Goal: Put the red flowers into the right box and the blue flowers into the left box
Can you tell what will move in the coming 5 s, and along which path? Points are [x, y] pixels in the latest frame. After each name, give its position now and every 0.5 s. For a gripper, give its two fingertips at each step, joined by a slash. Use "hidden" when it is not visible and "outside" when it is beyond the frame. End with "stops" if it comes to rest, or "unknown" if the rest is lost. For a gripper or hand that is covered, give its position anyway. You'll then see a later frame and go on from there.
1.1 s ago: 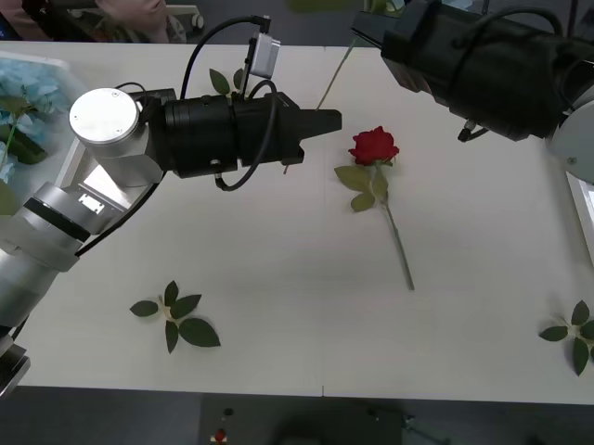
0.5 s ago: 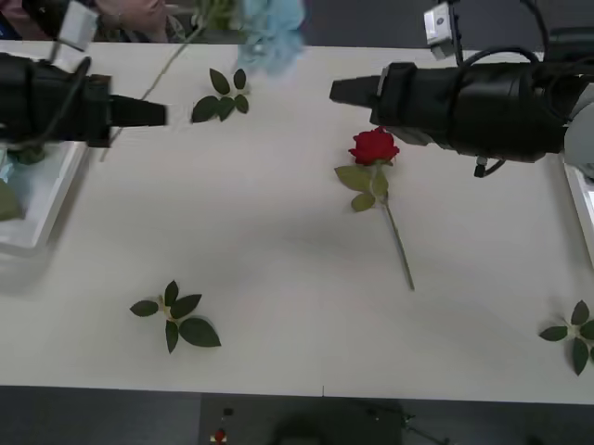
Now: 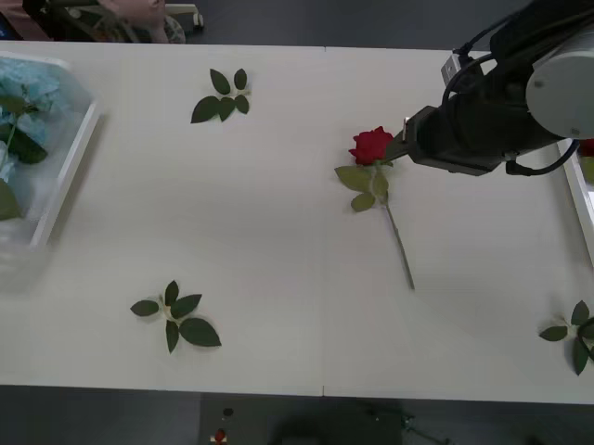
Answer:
red rose: [377, 187] [377, 187] [377, 187] [377, 186] [386, 178] [397, 170] hidden hidden hidden hidden hidden
robot's left gripper: outside outside outside [201, 132]/[185, 101] [225, 209]/[215, 159] [245, 222]/[238, 169] [242, 212]/[235, 159] stops
robot's right gripper: [390, 153]/[447, 165] [372, 189]/[422, 184] [358, 184]/[405, 179] [359, 193]/[393, 186] [375, 184]/[375, 184] [429, 153]/[430, 153] outside outside outside outside [527, 106]/[549, 76]

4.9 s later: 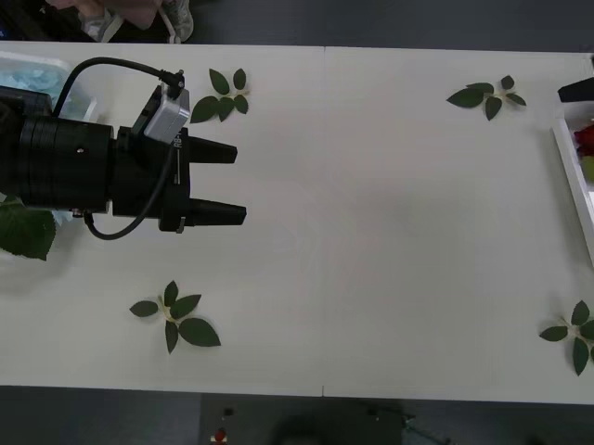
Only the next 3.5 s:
robot's right gripper: [565, 91]/outside [437, 176]/[442, 141] [404, 165]/[405, 119] [362, 202]/[366, 149] [361, 200]/[366, 144] stops

